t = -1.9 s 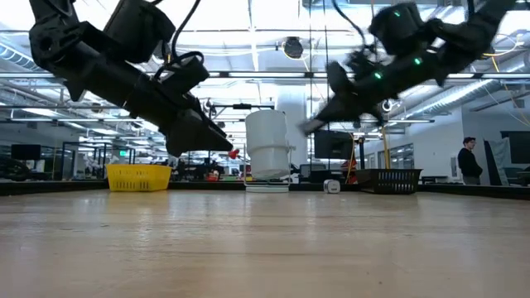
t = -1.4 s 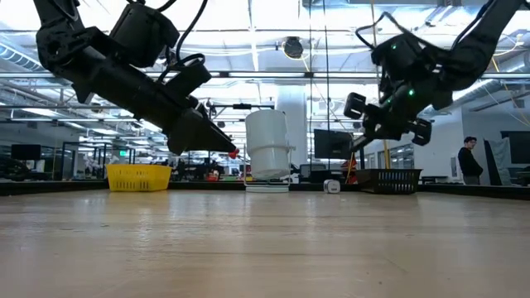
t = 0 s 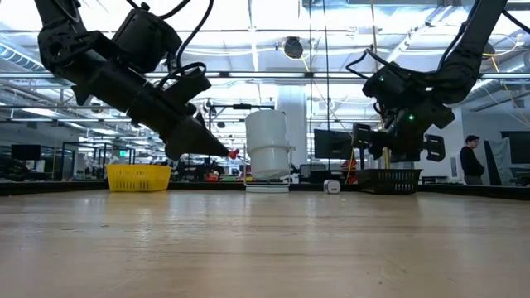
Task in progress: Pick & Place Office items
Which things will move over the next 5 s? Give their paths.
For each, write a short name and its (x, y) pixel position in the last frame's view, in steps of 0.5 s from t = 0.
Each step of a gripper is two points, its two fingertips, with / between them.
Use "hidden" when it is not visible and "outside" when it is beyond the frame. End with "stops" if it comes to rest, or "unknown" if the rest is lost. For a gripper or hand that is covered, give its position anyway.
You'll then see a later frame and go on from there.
small white and purple box-shaped item: (332, 186) (332, 186) (332, 186) (332, 186) (332, 186) (331, 186) (328, 186) (324, 184) (320, 182) (302, 174) (277, 143)
robot's left gripper: (227, 152)/(228, 153) (229, 149)/(229, 149) (214, 136)/(213, 136) (215, 135)/(214, 135) (215, 136)/(214, 135) (215, 138)/(214, 138) (214, 146)/(214, 145) (213, 149)/(213, 148) (213, 151)/(213, 150) (213, 154)/(213, 153) (230, 138)/(228, 117)
robot's right gripper: (376, 156)/(390, 159) (354, 131)/(364, 133) (328, 151)/(333, 152) (323, 177)/(342, 175) (324, 182)/(339, 182) (325, 184)/(337, 184) (326, 189)/(337, 188) (319, 186)/(333, 186) (323, 190)/(333, 190) (306, 184)/(312, 180) (282, 154)/(287, 146)

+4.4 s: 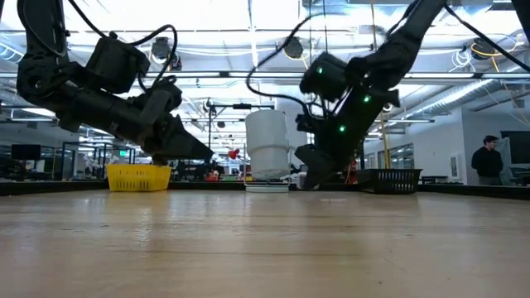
small white and purple box-shaped item: (307, 180) (279, 146) (266, 131) (255, 117) (248, 111) (239, 109) (231, 107) (180, 115) (145, 140) (141, 171) hidden
robot's left gripper: (211, 155)/(211, 154) (228, 139)/(226, 121) (239, 141)/(243, 116) (253, 117)/(255, 90) (256, 119)/(259, 100) (257, 114)/(259, 100) (253, 119)/(255, 108) (170, 120)/(175, 116) (150, 141)/(157, 141) (142, 167)/(150, 168) (141, 160)/(154, 161)
robot's right gripper: (308, 187)/(315, 184) (284, 156)/(289, 149) (267, 140)/(273, 132) (258, 129)/(263, 121) (256, 121)/(262, 114) (255, 116)/(260, 108) (264, 116)/(276, 99) (278, 119)/(288, 100) (271, 116)/(275, 108) stops

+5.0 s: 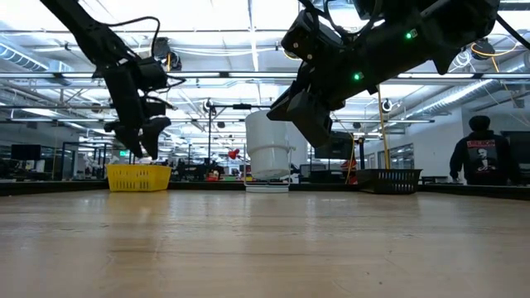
robot's left gripper: (141, 160)/(154, 161) (166, 145)/(169, 145) (175, 107)/(175, 107) (163, 94)/(163, 94) (157, 82)/(157, 82) (146, 83)/(145, 82) (137, 81)/(136, 80) stops
robot's right gripper: (271, 115)/(274, 109) (274, 129)/(277, 124) (302, 104)/(302, 104) (387, 96)/(387, 96) (402, 98)/(402, 98) (400, 105)/(400, 105) stops

